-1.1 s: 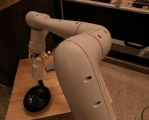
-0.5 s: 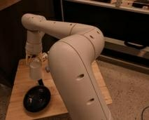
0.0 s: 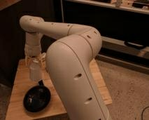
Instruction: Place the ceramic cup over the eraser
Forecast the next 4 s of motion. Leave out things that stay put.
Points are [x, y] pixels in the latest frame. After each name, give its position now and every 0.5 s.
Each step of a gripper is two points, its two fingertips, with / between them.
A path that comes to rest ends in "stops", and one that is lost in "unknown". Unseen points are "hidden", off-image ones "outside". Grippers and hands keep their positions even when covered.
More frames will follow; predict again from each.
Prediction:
white ceramic cup: [36, 71] [36, 72] [37, 72] [38, 73] [39, 76] [41, 77] [41, 69] [41, 69] [43, 68]
black eraser: [41, 82] [41, 82] [41, 82] [41, 82] hidden hidden [40, 76] [40, 76] [44, 75]
robot's right gripper: [33, 68]/[31, 68] [33, 69]/[32, 69] [34, 69]/[33, 69] [39, 70]/[31, 70] [44, 71]/[25, 71] [45, 72]/[27, 72] stops

